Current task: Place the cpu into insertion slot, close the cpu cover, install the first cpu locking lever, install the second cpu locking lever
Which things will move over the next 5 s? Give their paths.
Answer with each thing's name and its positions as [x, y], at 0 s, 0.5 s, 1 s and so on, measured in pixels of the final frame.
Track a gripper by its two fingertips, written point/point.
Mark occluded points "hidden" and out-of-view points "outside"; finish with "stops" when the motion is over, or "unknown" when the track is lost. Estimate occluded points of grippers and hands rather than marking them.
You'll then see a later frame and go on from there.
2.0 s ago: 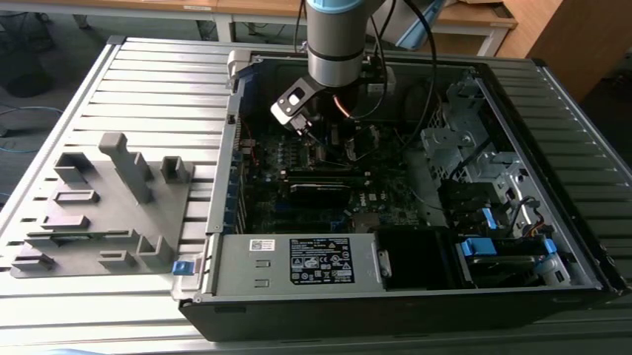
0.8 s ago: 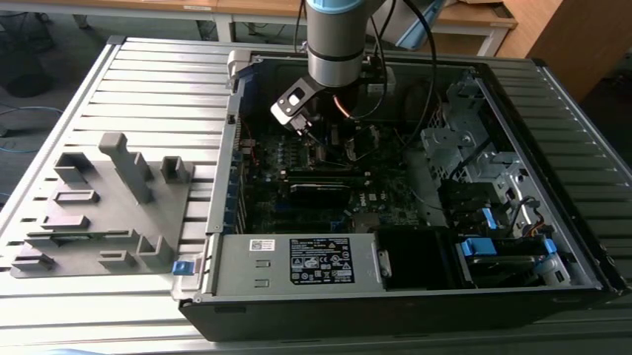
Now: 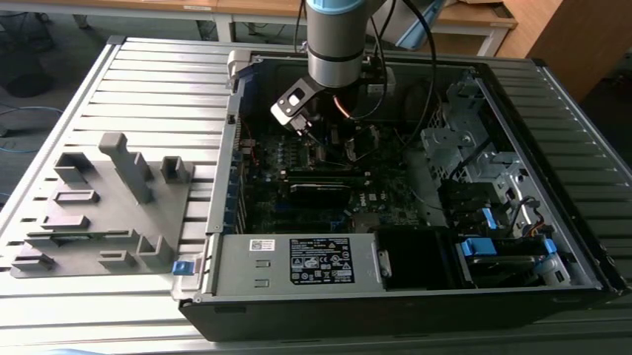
gripper: [334, 161]/[331, 139] [334, 160]/[331, 138] [334, 158]/[332, 136] [334, 158]/[332, 136] [334, 157]/[332, 138] [334, 154]/[332, 142] stops

